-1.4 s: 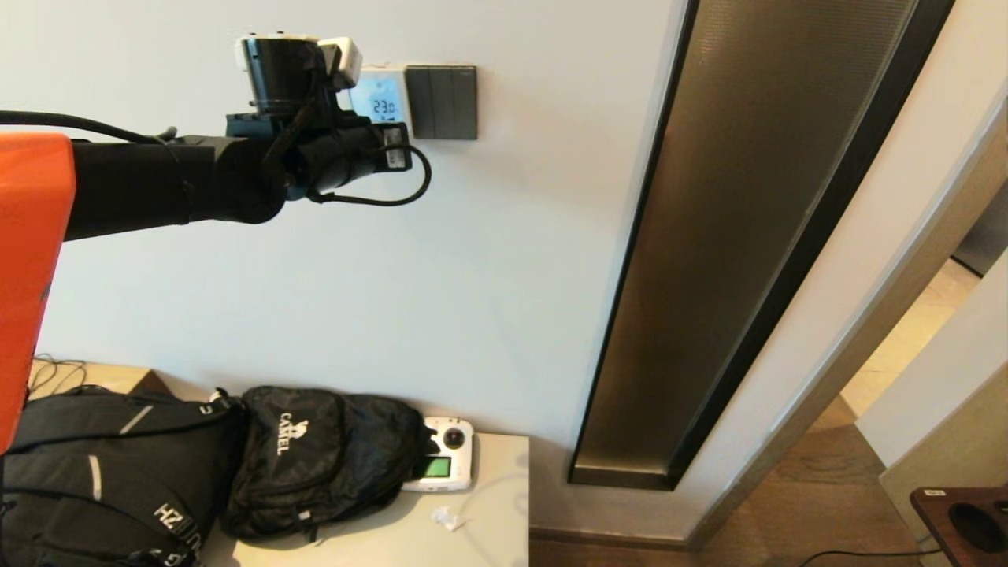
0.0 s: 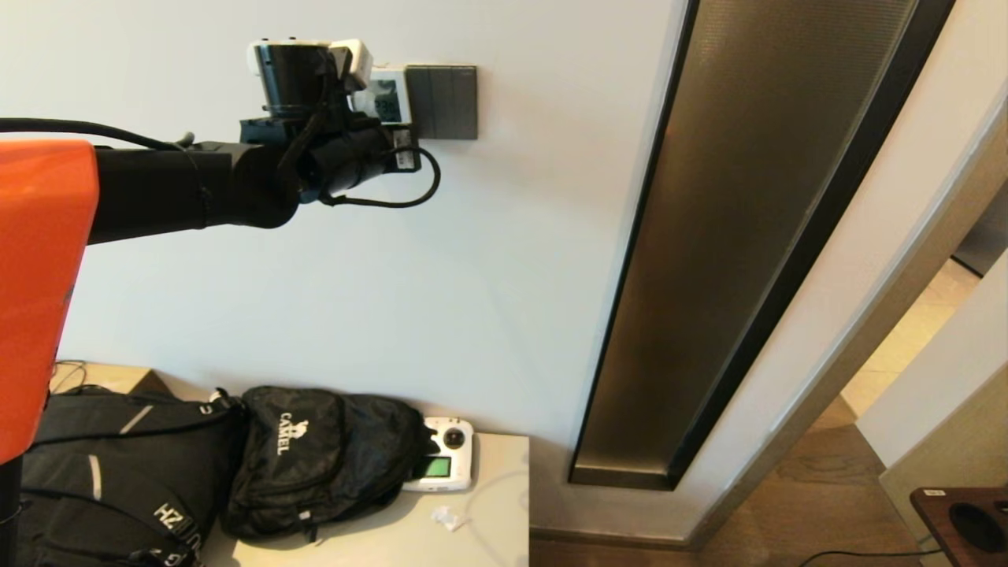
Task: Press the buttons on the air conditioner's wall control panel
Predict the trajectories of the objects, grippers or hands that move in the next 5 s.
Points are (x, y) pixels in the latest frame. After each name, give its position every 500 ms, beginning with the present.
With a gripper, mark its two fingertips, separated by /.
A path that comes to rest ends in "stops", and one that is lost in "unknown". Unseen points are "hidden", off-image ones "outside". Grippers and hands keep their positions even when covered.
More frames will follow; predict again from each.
robot's left gripper: (411, 136)/(412, 136) (411, 139)/(412, 139) (406, 134)/(407, 134) (379, 127)/(380, 127) (280, 220)/(282, 220) (110, 391)/(112, 391) outside outside outside outside outside

